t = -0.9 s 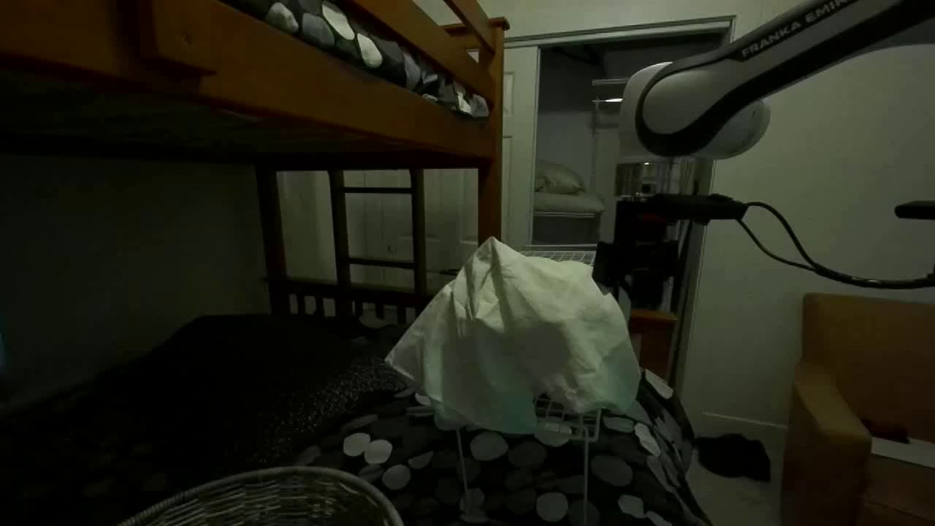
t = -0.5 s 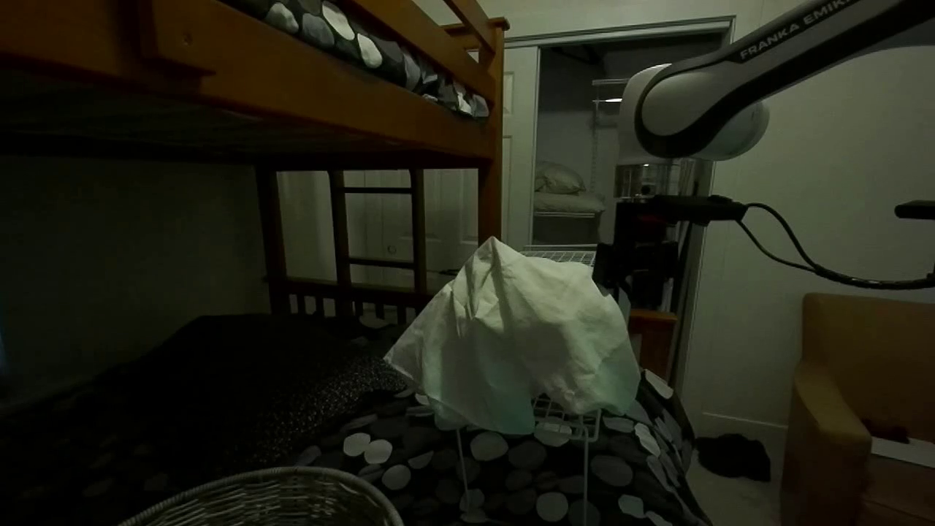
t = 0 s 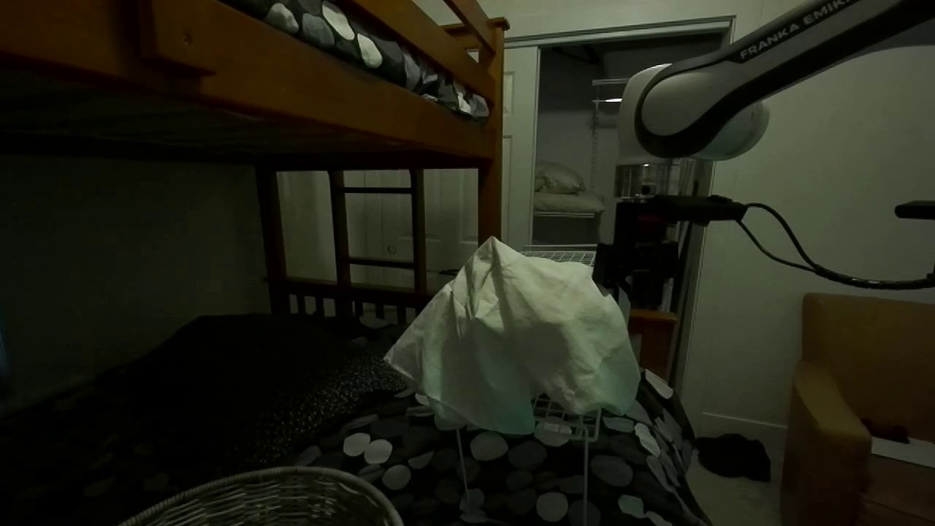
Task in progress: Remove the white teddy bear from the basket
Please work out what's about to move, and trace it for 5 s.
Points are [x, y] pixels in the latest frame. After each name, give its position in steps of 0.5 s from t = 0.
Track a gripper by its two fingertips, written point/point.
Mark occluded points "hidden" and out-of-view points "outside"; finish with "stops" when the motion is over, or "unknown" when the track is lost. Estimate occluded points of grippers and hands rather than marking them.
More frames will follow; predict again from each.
white cloth: [517, 338] [540, 340] stops
gripper: [654, 305]/[614, 312] [691, 262]/[649, 268] [659, 236]/[617, 234] [624, 316]/[591, 336] [581, 398]/[556, 455] [476, 422]/[437, 478] [348, 502]/outside outside outside outside outside

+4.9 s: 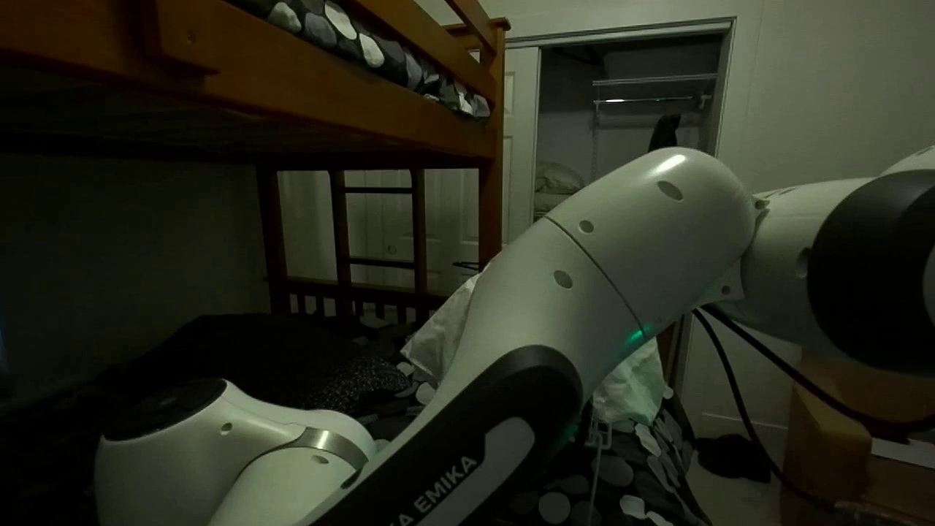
white teddy bear: hidden hidden hidden hidden hidden hidden [334, 232] [423, 161] [520, 138] [556, 183] [565, 226]
gripper: outside outside outside outside [93, 438]/[71, 445] [238, 261]/[225, 261] [376, 159]/[367, 158] [460, 99]/[453, 98] [539, 107]/[533, 107] [569, 169]/[564, 168] [577, 210]/[572, 209]

